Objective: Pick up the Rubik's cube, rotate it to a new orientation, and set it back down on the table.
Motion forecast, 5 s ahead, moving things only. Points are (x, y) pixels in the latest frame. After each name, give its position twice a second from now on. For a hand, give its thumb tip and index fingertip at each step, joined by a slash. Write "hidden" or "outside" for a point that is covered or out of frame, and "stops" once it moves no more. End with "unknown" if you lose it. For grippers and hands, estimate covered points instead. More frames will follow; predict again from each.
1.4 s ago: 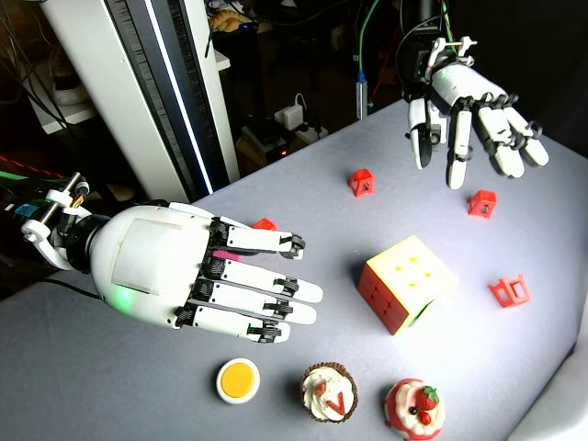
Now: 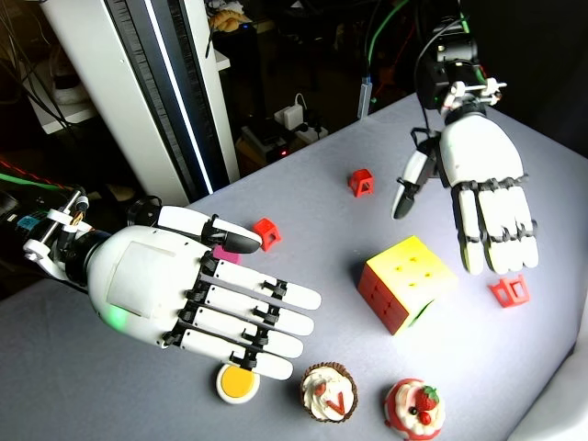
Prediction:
Rubik's cube: (405, 284) (405, 284) (405, 284) (405, 284) (405, 283) (405, 282) (407, 270) (405, 255) (403, 246) (402, 236) (401, 234)
left robot hand: (260, 243)/(320, 301) (260, 247)/(318, 303) (258, 254)/(315, 309) (259, 253)/(315, 308) (259, 251)/(315, 307) (258, 250)/(314, 306) (261, 242)/(320, 293) (280, 243)/(348, 286) (304, 242)/(373, 283) (327, 241)/(399, 280) (333, 235)/(406, 268)
right robot hand: (397, 217)/(475, 273) (402, 230)/(470, 302) (389, 245)/(460, 319) (386, 251)/(455, 325) (386, 250)/(447, 320) (386, 250)/(440, 314) (388, 238)/(443, 298) (382, 225)/(435, 279) (382, 213)/(428, 263) (381, 200)/(420, 247) (382, 197)/(418, 243)

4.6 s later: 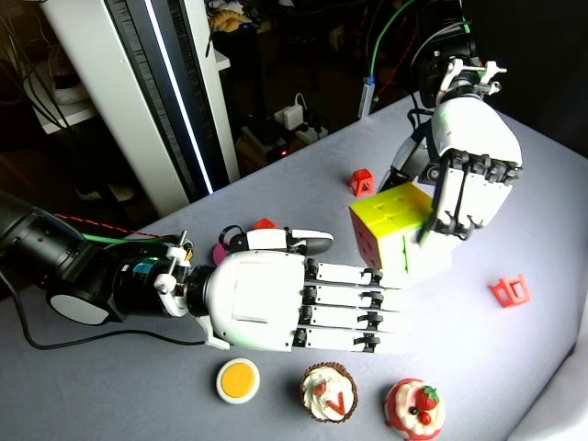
Rubik's cube: (401, 234) (401, 234) (401, 233) (406, 233) (410, 232) (414, 233) (418, 235) (414, 235) (407, 248) (410, 265) (410, 268)
left robot hand: (332, 241)/(404, 279) (333, 233)/(407, 265) (331, 215)/(406, 243) (322, 200)/(398, 221) (317, 188)/(384, 210) (310, 184)/(377, 194) (299, 175)/(369, 179) (277, 149)/(363, 139) (295, 142)/(379, 156) (293, 147)/(372, 168) (285, 146)/(369, 165)
right robot hand: (381, 198)/(419, 243) (382, 197)/(418, 243) (382, 197)/(419, 244) (386, 195)/(424, 241) (387, 196)/(423, 241) (389, 196)/(426, 243) (392, 196)/(431, 242) (391, 196)/(431, 242) (386, 209)/(427, 263) (389, 230)/(457, 282) (385, 191)/(482, 238)

